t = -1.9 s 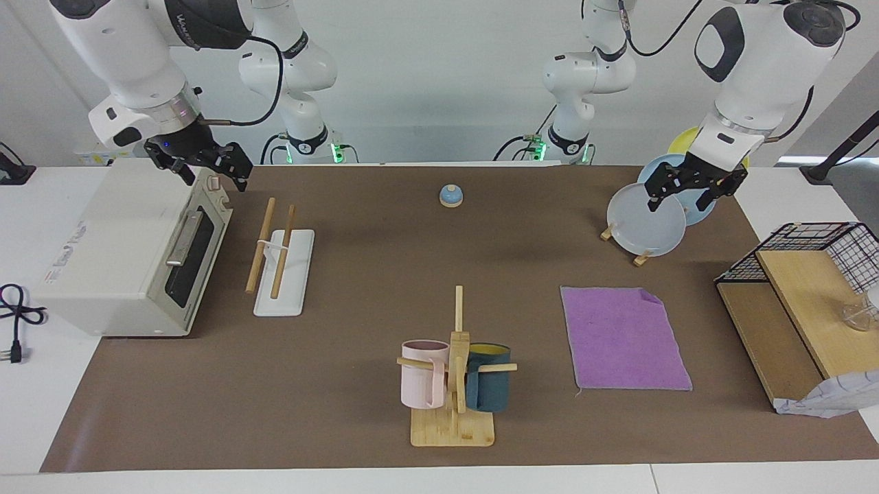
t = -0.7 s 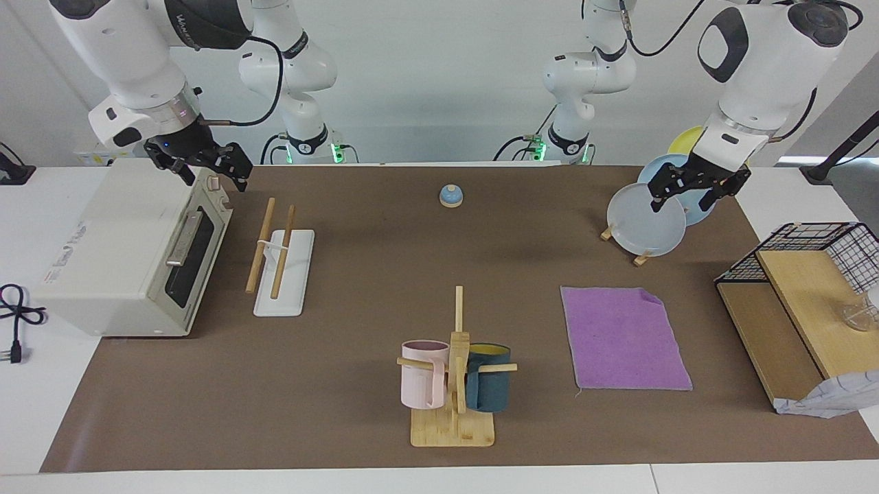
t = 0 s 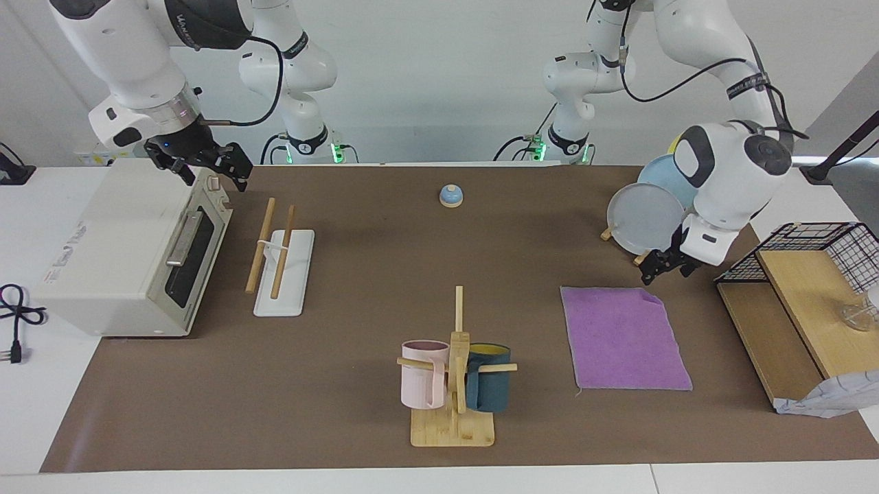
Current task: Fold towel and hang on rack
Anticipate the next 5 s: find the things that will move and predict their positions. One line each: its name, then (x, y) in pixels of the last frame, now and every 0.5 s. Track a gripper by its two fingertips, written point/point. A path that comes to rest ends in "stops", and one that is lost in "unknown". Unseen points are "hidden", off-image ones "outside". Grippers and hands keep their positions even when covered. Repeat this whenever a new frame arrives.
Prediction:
purple and gray towel: (625, 338) (625, 338) (625, 338) (625, 338) (625, 338) (625, 338) (625, 338) (625, 338) (612, 340) (598, 336) (588, 332)
robot's left gripper: (648, 283)/(683, 275) (645, 306)/(676, 297) (646, 306)/(669, 298) (649, 305)/(668, 297) (647, 300)/(663, 294) (653, 299)/(660, 296) (656, 298)/(657, 298) (658, 298)/(658, 298) (610, 293)/(610, 293) (564, 291)/(565, 292) (558, 286)/(580, 290)

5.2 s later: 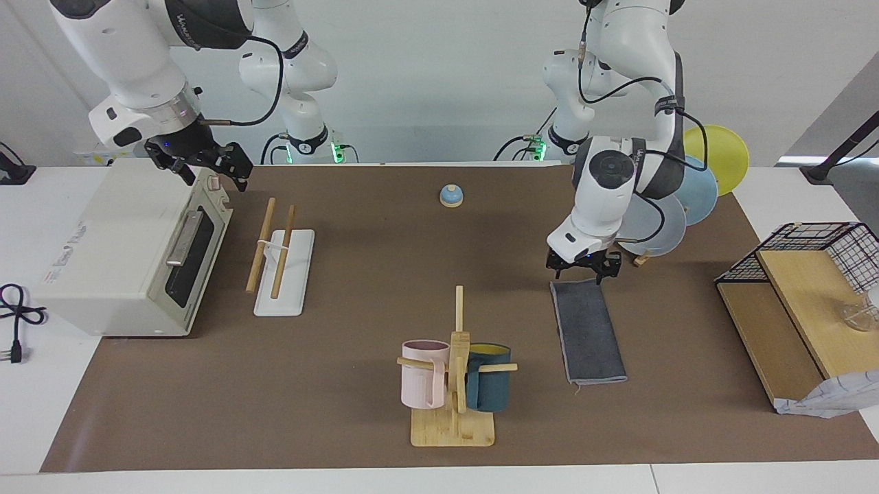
purple and gray towel: (588, 332) (588, 332) (588, 332) (588, 332) (588, 332) (586, 330) (584, 310) (575, 288) (515, 257) (476, 240) (453, 232)
robot's left gripper: (559, 279)/(595, 283) (589, 284)/(625, 289) (580, 300)/(613, 304) (580, 302)/(607, 305) (584, 304)/(601, 306) (592, 306)/(592, 306) (596, 299)/(597, 299) (576, 271)/(577, 270) (524, 240)/(524, 240) (482, 218)/(482, 218) (452, 212)/(451, 211)
robot's right gripper: (193, 181)/(241, 187) (193, 181)/(241, 187) (193, 181)/(241, 187) (193, 181)/(241, 187) (198, 182)/(246, 187) (203, 183)/(251, 187) (215, 184)/(262, 186) (273, 182)/(303, 193) (332, 182)/(340, 203) (414, 196)/(421, 218) (422, 198)/(429, 223)

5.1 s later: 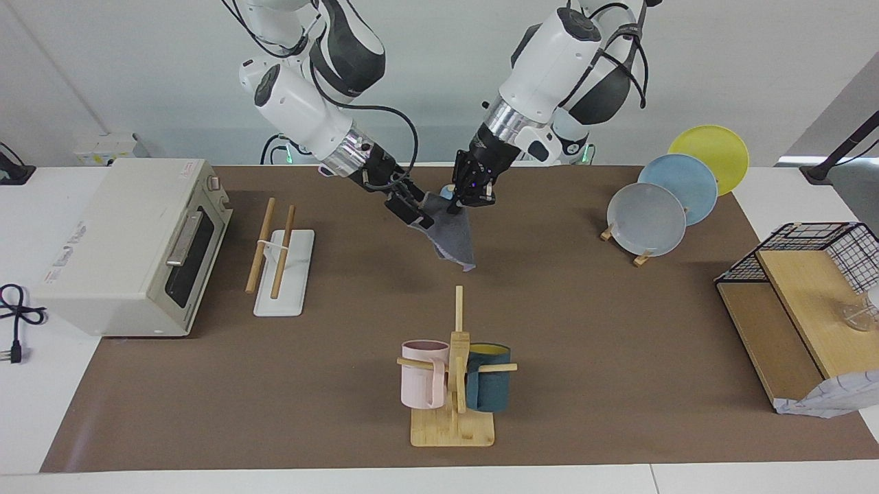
purple and gray towel: (449, 231) (449, 233) (440, 234) (424, 244) (379, 252) (333, 260) (291, 264) (271, 258) stops
robot's left gripper: (452, 212)/(452, 212) (453, 212)/(452, 211) (452, 211)/(451, 210) (453, 217)/(444, 196) (493, 240)/(486, 209) (564, 255)/(572, 230) (600, 254)/(625, 237) (644, 232)/(684, 225) (641, 195)/(684, 193) (632, 185)/(676, 185) (637, 191)/(681, 191)
robot's right gripper: (423, 200)/(430, 224) (428, 214)/(433, 227) (421, 222)/(421, 223) (422, 223)/(422, 223) (393, 226)/(393, 226) (321, 238)/(322, 239) (270, 243)/(271, 243) (225, 241)/(226, 241) stops

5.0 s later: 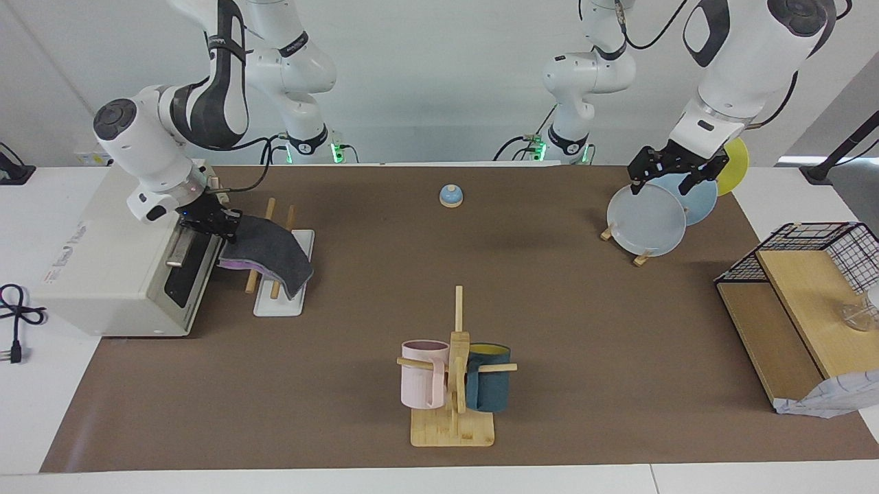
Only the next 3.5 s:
robot's right gripper: (232, 240)/(232, 240) (227, 241)/(247, 240) (199, 228)/(243, 224) (179, 189)/(229, 185) stops

